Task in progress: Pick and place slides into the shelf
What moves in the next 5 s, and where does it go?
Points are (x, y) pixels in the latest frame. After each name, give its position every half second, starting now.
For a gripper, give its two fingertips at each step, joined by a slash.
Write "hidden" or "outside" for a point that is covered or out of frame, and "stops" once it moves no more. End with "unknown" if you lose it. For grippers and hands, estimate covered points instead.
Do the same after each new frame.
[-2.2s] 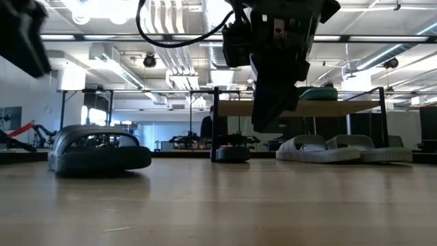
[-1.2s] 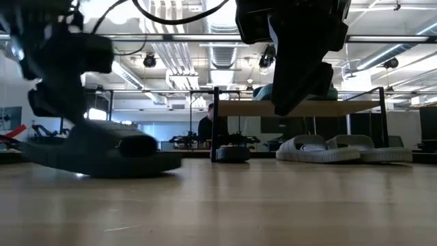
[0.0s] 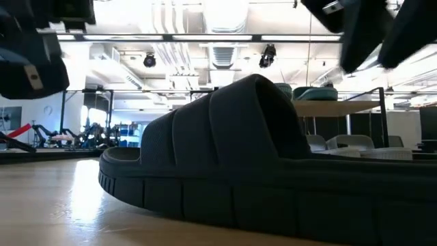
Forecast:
black slide sandal: (279, 167) (279, 167) (285, 135) (292, 103) (288, 112) (281, 131) (277, 144) (277, 148) (277, 151) (272, 151) (267, 150)
robot's left gripper: (40, 59)/(27, 23) outside outside (24, 188)/(3, 168) (113, 130)/(113, 117) (105, 124)/(106, 113) (101, 126)/(101, 116) (100, 121)/(99, 110) (104, 119)/(104, 108) stops
robot's right gripper: (366, 68)/(339, 71) (337, 121)/(285, 102) (236, 140)/(222, 127) (242, 70)/(242, 70) (283, 121)/(283, 121) (277, 135)/(277, 135) (279, 144)/(282, 137) (282, 128)/(285, 119) (302, 138)/(303, 138) (295, 157)/(295, 157) (275, 147)/(275, 147)

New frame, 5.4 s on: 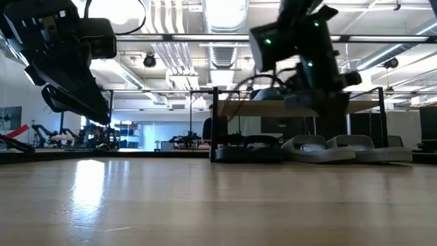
light grey slide sandal: (317, 150) (311, 149) (304, 148) (308, 150) (306, 150) stops
light grey slide sandal: (367, 150) (367, 150) (367, 150) (363, 149) (353, 149) (344, 149) stops
robot's left gripper: (106, 120)/(106, 110) (106, 120)/(106, 111) (106, 120)/(106, 111) (106, 120)/(106, 111) (106, 121)/(105, 111) (102, 122)/(101, 112) (106, 114)/(105, 102) (182, 48)/(183, 36) (173, 15)/(175, 3) outside (190, 41)/(193, 30)
robot's right gripper: (335, 135)/(335, 135) (353, 157)/(353, 157) (338, 143)/(338, 143) (424, 149)/(424, 149) (382, 155)/(382, 155) (355, 150)/(355, 150) (350, 133)/(350, 133) (325, 64)/(325, 64) (330, 34)/(330, 34) stops

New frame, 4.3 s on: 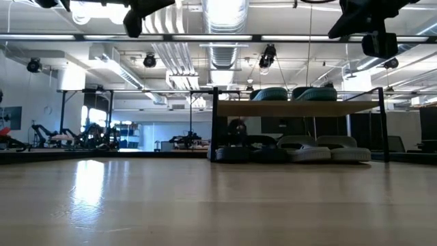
robot's left gripper: outside (182, 18)/(184, 6) (191, 16)/(192, 4) (149, 27)/(148, 14) (119, 55)/(119, 45) (129, 51)/(127, 40) (125, 60)/(123, 49) (125, 64)/(123, 54) (124, 69)/(123, 59) (123, 76)/(122, 66) (123, 77)/(122, 67)
robot's right gripper: (329, 37)/(329, 37) (328, 40)/(328, 40) (339, 22)/(339, 22) (357, 38)/(357, 38) (357, 54)/(357, 54) (340, 49)/(340, 49) (339, 56)/(339, 56) (346, 54)/(346, 54) (347, 58)/(347, 58) stops

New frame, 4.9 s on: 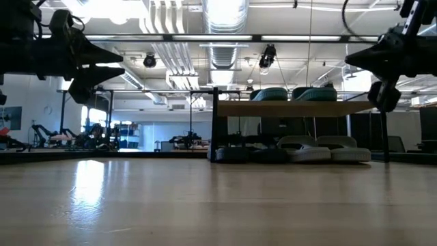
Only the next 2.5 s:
robot's right gripper: (346, 63)/(346, 63) (346, 52)/(346, 52) stops

